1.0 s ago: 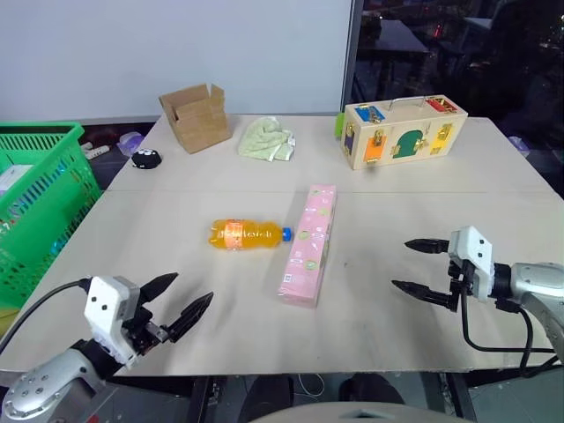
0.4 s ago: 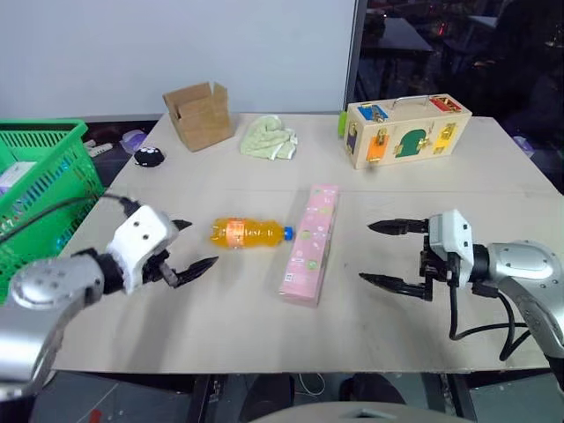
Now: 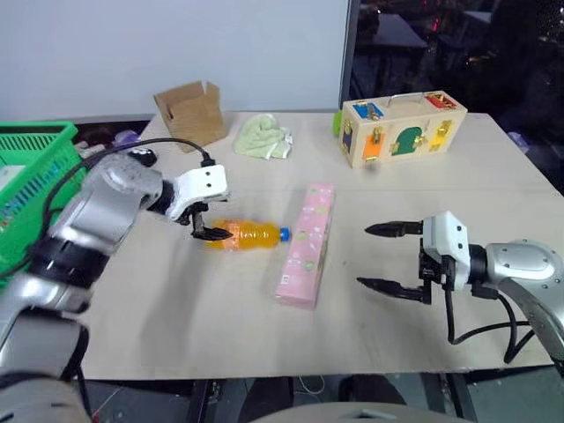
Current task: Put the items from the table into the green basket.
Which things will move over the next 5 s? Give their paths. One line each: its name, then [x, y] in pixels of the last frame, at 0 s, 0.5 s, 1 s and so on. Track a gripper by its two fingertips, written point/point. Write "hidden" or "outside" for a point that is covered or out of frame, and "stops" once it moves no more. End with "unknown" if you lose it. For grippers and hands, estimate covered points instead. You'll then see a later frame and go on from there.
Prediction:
orange drink bottle: [247, 235] [230, 231] [220, 229] [41, 184] hidden hidden hidden hidden hidden hidden hidden
long pink tissue pack: [306, 245] [292, 246] [284, 246] [309, 245] [326, 245] [315, 245] [316, 245] [300, 245] [283, 249] [281, 249] [277, 250]
left gripper: [220, 201]/[234, 234] [226, 217]/[232, 253] [219, 211]/[236, 243] [40, 159]/[58, 171] outside outside [37, 126]/[76, 129] [263, 191]/[293, 196] [276, 216]/[311, 221] [272, 219]/[311, 223] [265, 214]/[302, 219]
right gripper: [364, 230]/[356, 278] [353, 219]/[342, 270] [345, 205]/[331, 256] [245, 173]/[233, 227] [213, 172]/[202, 229] [226, 171]/[211, 225] [257, 174]/[243, 225] [360, 205]/[345, 246] [384, 217]/[369, 258] [384, 225]/[371, 271] [379, 220]/[367, 267]

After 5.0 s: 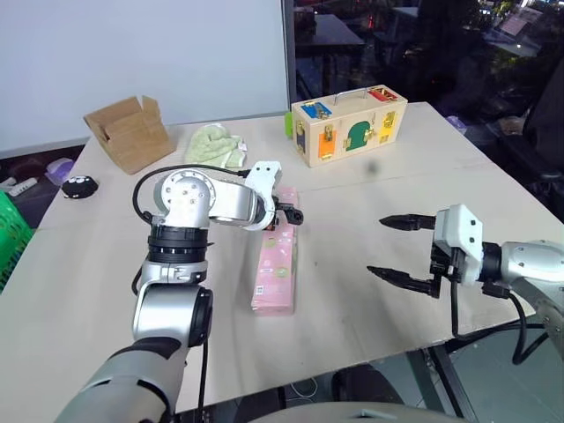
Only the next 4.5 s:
long pink tissue pack: [277, 250] [271, 251] [266, 251] [235, 238] [204, 225] hidden hidden hidden hidden hidden
left gripper: [265, 214]/[302, 219] [266, 219]/[294, 222] [257, 224]/[286, 228] [224, 215]/[252, 218] [190, 206]/[217, 208] outside outside outside outside [148, 184]/[188, 197]
right gripper: [379, 220]/[367, 267] [379, 222]/[366, 268] [370, 219]/[358, 265] [349, 212]/[339, 259] [327, 205]/[321, 253] [263, 185]/[255, 238] [198, 164]/[187, 222] [218, 164]/[206, 220] [237, 164]/[225, 217] [283, 172]/[269, 217]

